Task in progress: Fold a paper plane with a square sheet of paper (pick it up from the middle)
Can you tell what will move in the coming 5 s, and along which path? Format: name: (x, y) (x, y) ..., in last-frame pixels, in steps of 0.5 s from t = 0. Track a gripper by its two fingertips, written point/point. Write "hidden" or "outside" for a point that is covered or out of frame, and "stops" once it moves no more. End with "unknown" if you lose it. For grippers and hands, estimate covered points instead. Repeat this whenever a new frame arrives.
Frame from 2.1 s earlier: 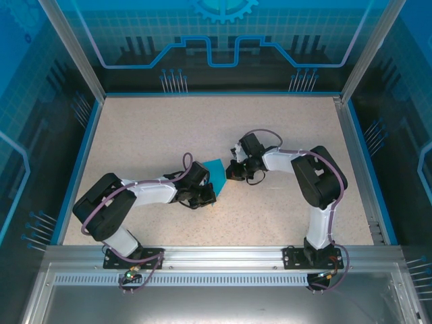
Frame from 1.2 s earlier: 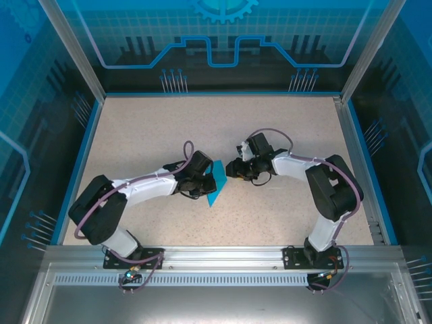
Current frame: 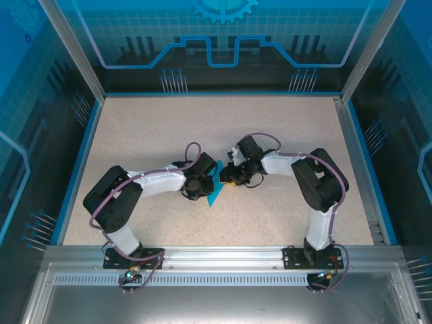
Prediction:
folded blue paper: (214, 179) (216, 170) (221, 168) (227, 175) (230, 177) stops
robot's left gripper: (206, 193)/(206, 192) (200, 187)/(206, 186) (197, 165)/(211, 164) (211, 175)/(222, 180) (219, 179)/(226, 185) (221, 181)/(224, 184) (222, 183)/(223, 184) (222, 186)/(222, 186) (221, 188)/(221, 188) (221, 188)/(221, 188) (219, 193)/(223, 192)
robot's right gripper: (220, 181)/(224, 183) (222, 179)/(222, 179) (232, 155)/(232, 155) (232, 166)/(232, 166) (229, 173)/(229, 173) (228, 174)/(229, 174) (228, 173)/(230, 174) (231, 172)/(242, 177) (231, 179)/(239, 181) (228, 179)/(236, 182) (228, 180)/(236, 183)

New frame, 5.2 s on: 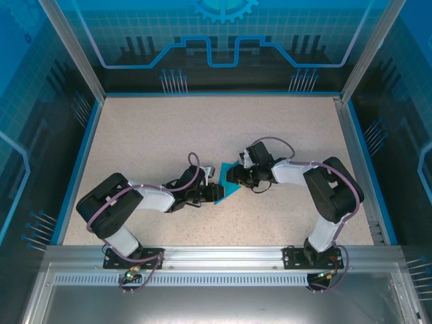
robot's left gripper: (220, 193)/(224, 192) (209, 185)/(220, 183) (219, 183)/(224, 182) (223, 186)/(225, 186) (223, 188)/(225, 188) (222, 189)/(223, 189) (222, 190)/(223, 189) (222, 190)/(223, 190) (220, 183)/(222, 182) (222, 184)/(224, 183) (224, 189)/(226, 188)

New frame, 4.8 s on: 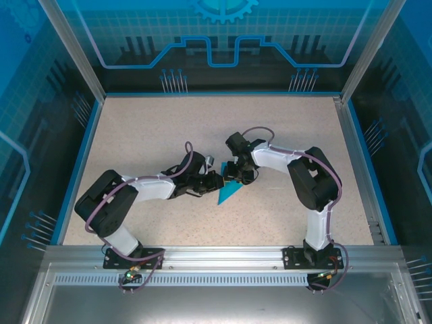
robot's right gripper: (228, 182)/(239, 184) (228, 181)/(238, 183) (228, 181)/(238, 183) (228, 182)/(238, 184) (228, 182)/(239, 184) (228, 180)/(238, 182) (225, 173)/(232, 174) (225, 183)/(226, 183) stops

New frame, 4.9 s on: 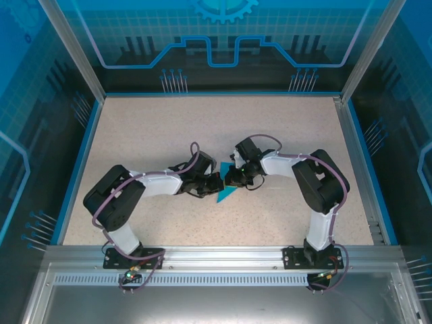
robot's right gripper: (226, 185)/(228, 185) (225, 184)/(228, 184) (228, 178)/(235, 179) (228, 178)/(235, 179) (227, 179)/(235, 179) (227, 179)/(236, 180) (226, 179)/(235, 180) (226, 178)/(235, 179) (225, 174)/(229, 174) (226, 180)/(227, 180) (228, 174)/(229, 175)

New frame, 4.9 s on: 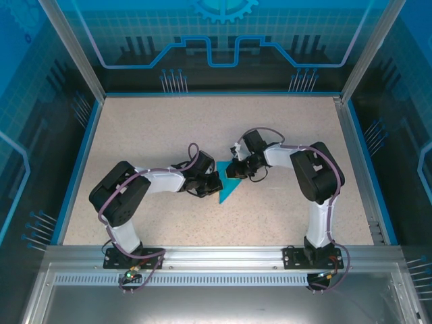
robot's left gripper: (220, 190)/(220, 190) (220, 190)/(220, 190) (220, 190)/(220, 190) (220, 190)/(220, 190) (219, 190)/(220, 190) (218, 177)/(219, 177) (219, 182)/(219, 181) stops
robot's right gripper: (227, 177)/(228, 177) (231, 165)/(233, 165) (238, 152)/(240, 152) (225, 172)/(226, 172) (226, 177)/(227, 177) (225, 176)/(226, 177) (224, 176)/(225, 176) (224, 180)/(225, 180) (221, 185)/(222, 185) (221, 192)/(222, 193) (217, 193)/(218, 193)

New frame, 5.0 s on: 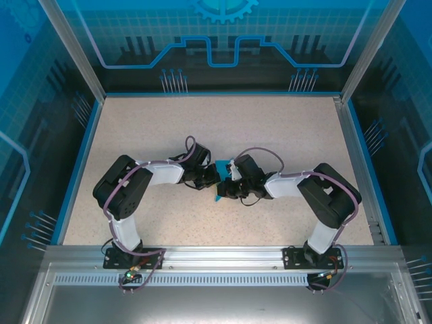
robot's left gripper: (218, 182)/(218, 182) (218, 183)/(218, 182) (218, 182)/(218, 182) (218, 183)/(218, 183) (218, 183)/(218, 183) (218, 183)/(218, 183) (218, 183)/(218, 183) (218, 183)/(218, 183) (217, 180)/(218, 180) (213, 197)/(213, 197) (215, 197)/(215, 197)
robot's right gripper: (217, 193)/(218, 193) (219, 197)/(220, 197) (216, 196)/(217, 196) (216, 200)/(217, 200) (216, 201)/(218, 201) (218, 205)/(219, 204) (221, 194)/(222, 194) (219, 192)/(220, 193) stops

